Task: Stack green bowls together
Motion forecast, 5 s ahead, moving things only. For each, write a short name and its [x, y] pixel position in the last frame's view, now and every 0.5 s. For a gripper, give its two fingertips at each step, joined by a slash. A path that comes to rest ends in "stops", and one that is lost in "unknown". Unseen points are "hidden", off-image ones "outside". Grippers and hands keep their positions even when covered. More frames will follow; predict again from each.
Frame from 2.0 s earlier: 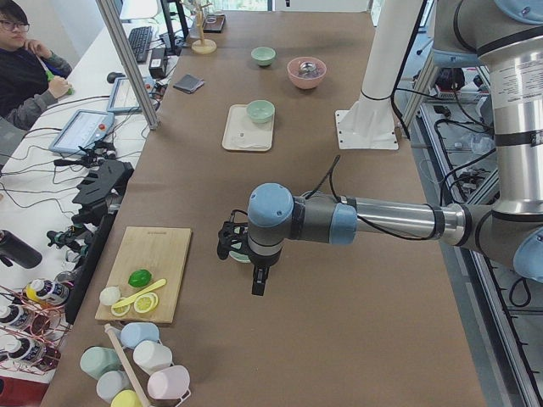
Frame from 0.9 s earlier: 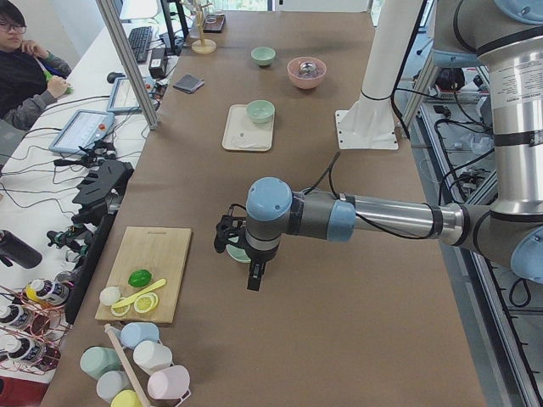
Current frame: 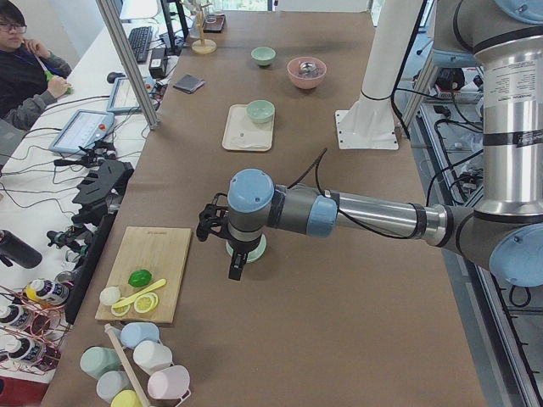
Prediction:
green bowl: [247, 244] [247, 244] [247, 244] [247, 244] [247, 244] [247, 244] [247, 244] [247, 244] [247, 242] [246, 240] [246, 229]
robot's left gripper: [236, 274]/[245, 244] [236, 272]/[245, 242] [227, 247]/[236, 220] [230, 255]/[240, 229] [229, 271]/[238, 247] [233, 273]/[241, 252] [238, 267]/[242, 257] [240, 266]/[243, 257] [241, 265]/[244, 258] [242, 261]/[243, 260] [242, 250]/[242, 249]
robot's right gripper: [275, 6]/outside [273, 7]/outside [272, 12]/[267, 6] [267, 23]/[264, 17] [267, 30]/[265, 23] stops

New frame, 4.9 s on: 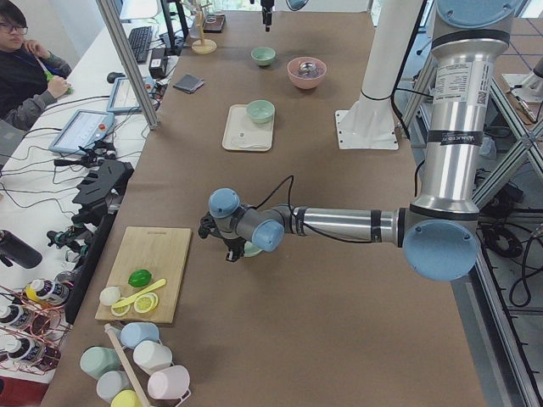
green bowl: [246, 239] [245, 203] [244, 166] [244, 130] [247, 110] [252, 98] [256, 100] [258, 104] [260, 107] stops
robot's left gripper: [241, 255]/[241, 254] [238, 228]/[238, 227] [236, 179]/[236, 179] [247, 142]/[247, 141] [252, 115]/[252, 115] [257, 105]/[257, 105] [261, 110]/[260, 109] [262, 114]/[261, 114] stops

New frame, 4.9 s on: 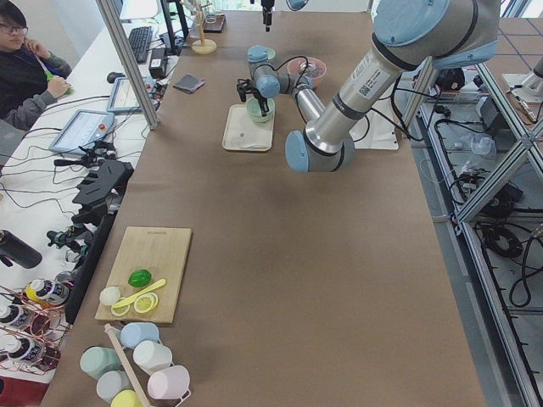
robot's left gripper: [264, 117]/[264, 116] [264, 116]/[264, 116] [265, 116]/[264, 113] [265, 118]/[261, 104] [255, 144]/[255, 128] [234, 195]/[241, 176] [228, 216]/[238, 195] [228, 216]/[238, 195] [228, 216]/[238, 194] [227, 217]/[236, 195] [215, 237]/[228, 214]
robot's right gripper: [267, 32]/[265, 25] [267, 32]/[265, 25] [267, 32]/[264, 25] [267, 32]/[265, 25] [269, 33]/[266, 26] [268, 39]/[266, 31] [266, 50]/[264, 42] [264, 52]/[264, 46] [263, 50]/[263, 49] [263, 50]/[263, 49] [258, 51]/[258, 50]

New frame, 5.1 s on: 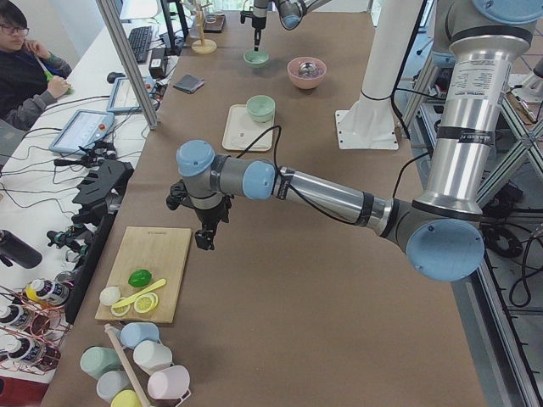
green bowl: [256, 58] [252, 65] [249, 73] [256, 86] [263, 99] [262, 101] stops
robot's left gripper: [212, 247]/[225, 223] [207, 287]/[223, 259] [211, 294]/[227, 265] stops
robot's right gripper: [256, 51]/[256, 51] [249, 55]/[249, 55] [252, 65]/[253, 65] [261, 82]/[261, 82] [266, 90]/[266, 90] [265, 91]/[266, 91] [265, 92]/[265, 92] stops

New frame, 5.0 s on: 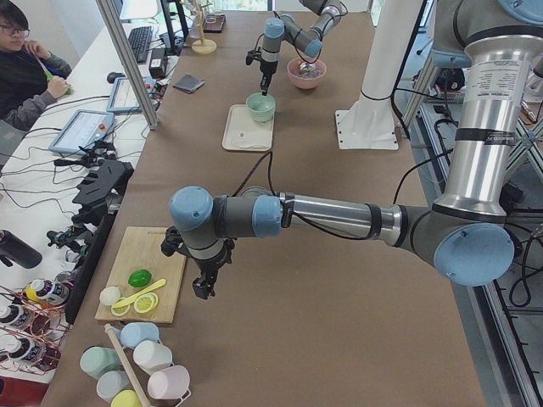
robot's right gripper: [263, 96]/[264, 95] [264, 96]/[264, 95] [264, 96]/[264, 95] [260, 97]/[263, 90] [257, 92]/[260, 82] [251, 73]/[252, 64] [252, 49]/[251, 40] [262, 28]/[261, 19] [267, 15]/[268, 7] [271, 8]/[273, 1] [274, 8]/[276, 1]

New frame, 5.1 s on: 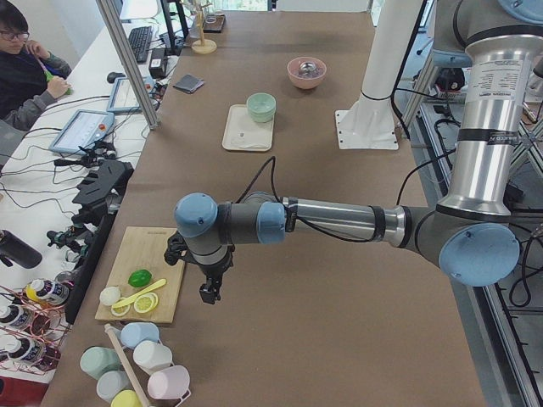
robot's left gripper: [217, 298]/[229, 267] [218, 301]/[230, 270] [224, 296]/[237, 266] [232, 294]/[244, 264] [233, 296]/[245, 266] stops

